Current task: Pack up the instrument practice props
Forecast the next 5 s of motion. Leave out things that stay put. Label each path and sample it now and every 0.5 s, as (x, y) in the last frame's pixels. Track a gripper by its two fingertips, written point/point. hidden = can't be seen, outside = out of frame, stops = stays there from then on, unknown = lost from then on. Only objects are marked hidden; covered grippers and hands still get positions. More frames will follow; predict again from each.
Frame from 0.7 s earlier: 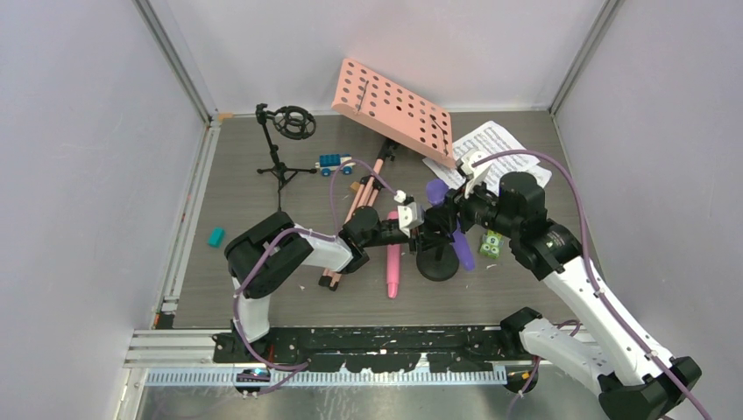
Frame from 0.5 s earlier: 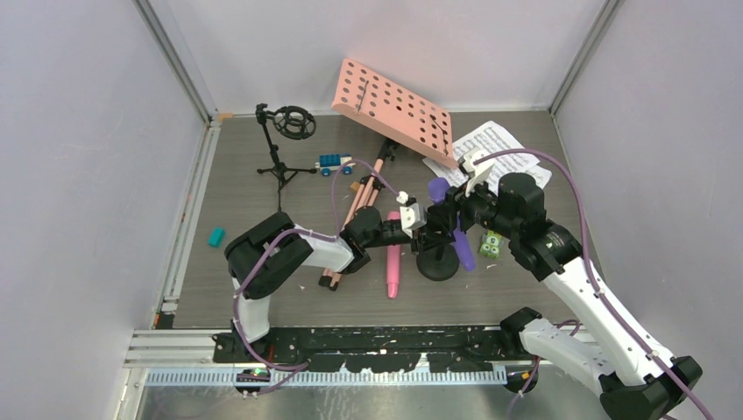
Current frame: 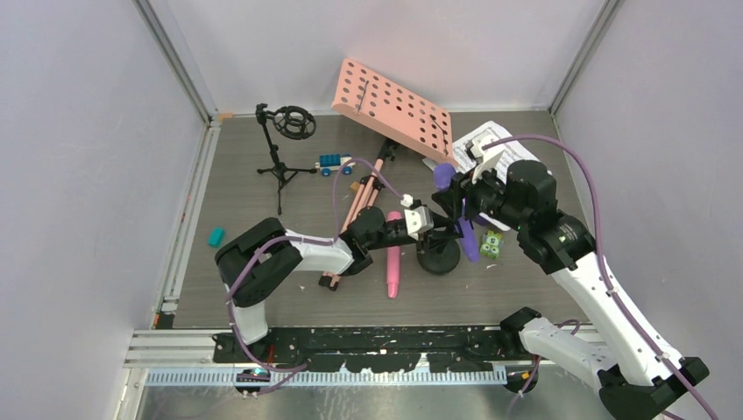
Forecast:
purple toy microphone: (457, 212) (479, 147) (508, 146) (542, 191) (558, 216) (517, 215) (458, 211) (424, 227) (416, 250) (411, 256) (405, 253)
black round-base microphone stand: (440, 247) (445, 259) (450, 263) (459, 249) (463, 240) stops
pink toy microphone: (394, 254) (394, 254) (394, 254) (394, 254) (394, 254) (394, 254) (394, 254) (394, 254) (394, 254) (387, 254) (375, 254)
robot's left gripper: (459, 228)/(461, 236) (465, 245)/(466, 253) (467, 245)/(468, 253) (476, 223)/(477, 231) (467, 211)/(476, 242) (448, 203)/(461, 236) (351, 208)/(383, 228) (283, 226)/(321, 238) (262, 237)/(301, 248) stops
robot's right gripper: (435, 192)/(451, 183) (448, 131)/(467, 119) (493, 112)/(516, 105) (536, 175)/(558, 171) (545, 191)/(567, 188) (543, 182)/(565, 181) (455, 164)/(472, 166) (406, 201)/(422, 202) (408, 228)/(424, 230) (405, 237)/(420, 240) (397, 233)/(413, 236)

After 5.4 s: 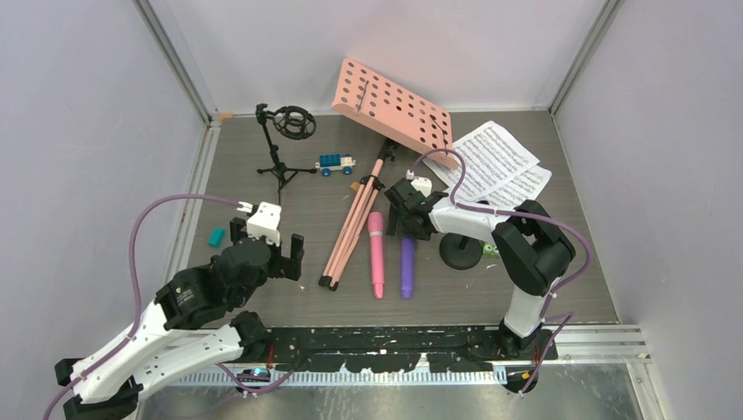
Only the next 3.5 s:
robot's left gripper: (265, 238)/(303, 249) (265, 239)/(303, 251) (270, 239)/(308, 252) (264, 237)/(303, 242) (254, 234)/(294, 239) (238, 237)/(279, 238) (244, 238)/(284, 240) (246, 237)/(286, 240)
robot's right gripper: (394, 232)/(417, 235) (391, 214)/(418, 218) (397, 219)/(433, 221) (397, 208)/(434, 208) (488, 196)/(527, 196) (511, 217)/(549, 218) (517, 217)/(554, 219) (517, 217)/(555, 220)

